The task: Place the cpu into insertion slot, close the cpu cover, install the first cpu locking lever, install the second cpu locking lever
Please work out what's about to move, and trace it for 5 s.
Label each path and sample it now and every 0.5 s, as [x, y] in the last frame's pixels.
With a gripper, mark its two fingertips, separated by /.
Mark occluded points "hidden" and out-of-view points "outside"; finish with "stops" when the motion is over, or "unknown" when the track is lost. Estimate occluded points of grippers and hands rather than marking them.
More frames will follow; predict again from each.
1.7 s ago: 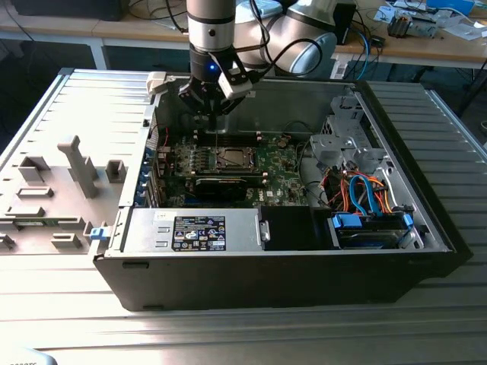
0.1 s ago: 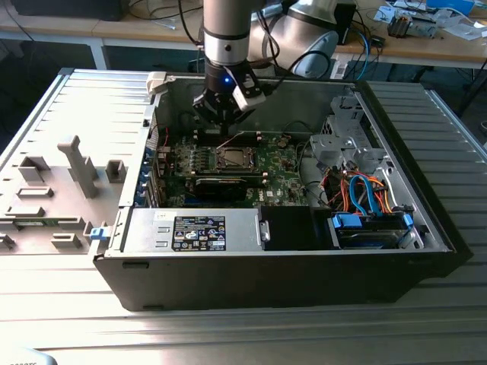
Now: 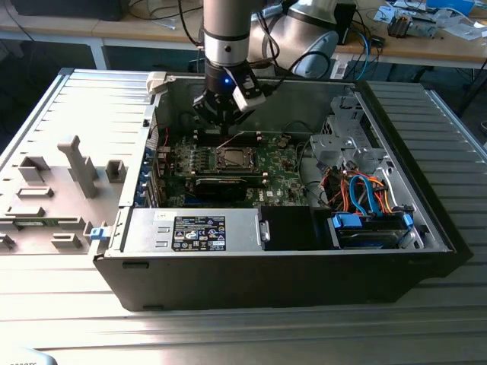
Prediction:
gripper: [224, 137]/[224, 137] [224, 139]/[224, 139] [224, 139]/[224, 139] [238, 145]/[238, 145] [239, 146]/[238, 146] [242, 144]/[242, 144] [242, 143]/[242, 143] [243, 138]/[243, 138] [243, 135]/[242, 135] [238, 133]/[238, 133] [233, 132]/[233, 132]

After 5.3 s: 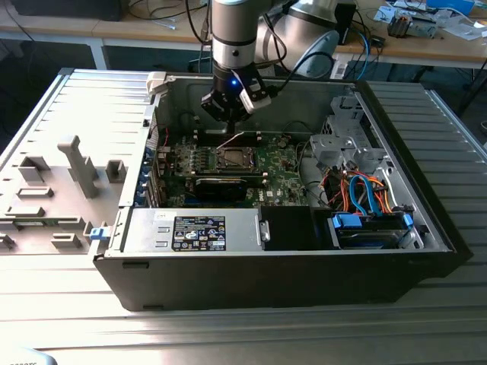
gripper: [230, 132]/[230, 132] [229, 137]/[229, 137] [229, 138]/[229, 138] [230, 140]/[229, 140] [231, 143]/[231, 143] [234, 147]/[234, 147] [238, 149]/[237, 149] [237, 150]/[237, 150] [237, 149]/[237, 149] [237, 146]/[236, 146] [232, 144]/[232, 144]

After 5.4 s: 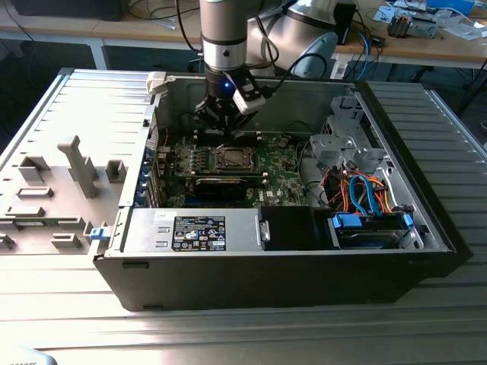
gripper: [227, 142]/[227, 142] [225, 142]/[224, 142] [226, 143]/[225, 143] [228, 144]/[228, 144] [229, 145]/[229, 145] [227, 145]/[227, 145] [227, 144]/[226, 144] [230, 144]/[230, 144] [232, 146]/[232, 146] [234, 147]/[234, 147] [236, 147]/[236, 147]

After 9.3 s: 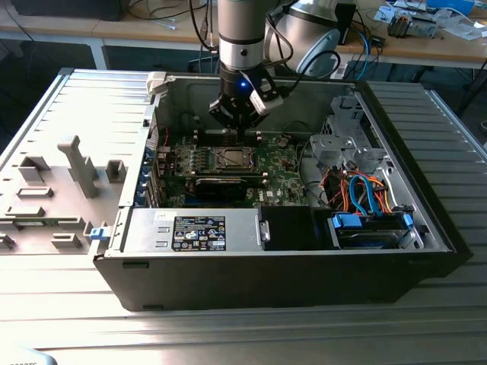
gripper: [240, 141]/[240, 141] [241, 142]/[240, 142] [241, 146]/[241, 146] [241, 147]/[241, 147] [242, 145]/[242, 145] [242, 144]/[242, 144] [242, 144]/[242, 144] [242, 144]/[242, 144] [242, 144]/[242, 144] [242, 147]/[242, 147] [242, 151]/[242, 151]

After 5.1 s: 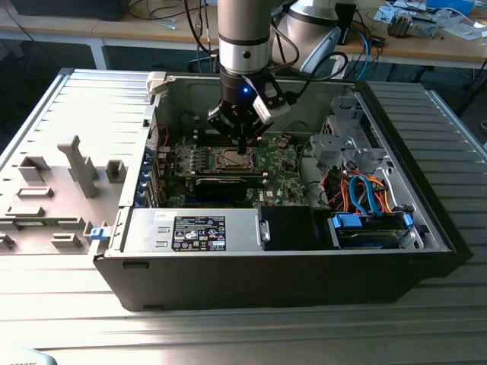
gripper: [242, 152]/[242, 152] [242, 152]/[242, 152] [242, 155]/[242, 155] [239, 159]/[238, 159] [237, 158]/[237, 158] [232, 160]/[232, 160] [224, 161]/[224, 161] [221, 164]/[221, 164] [218, 166]/[218, 166] [216, 168]/[216, 168] [215, 171]/[215, 171]

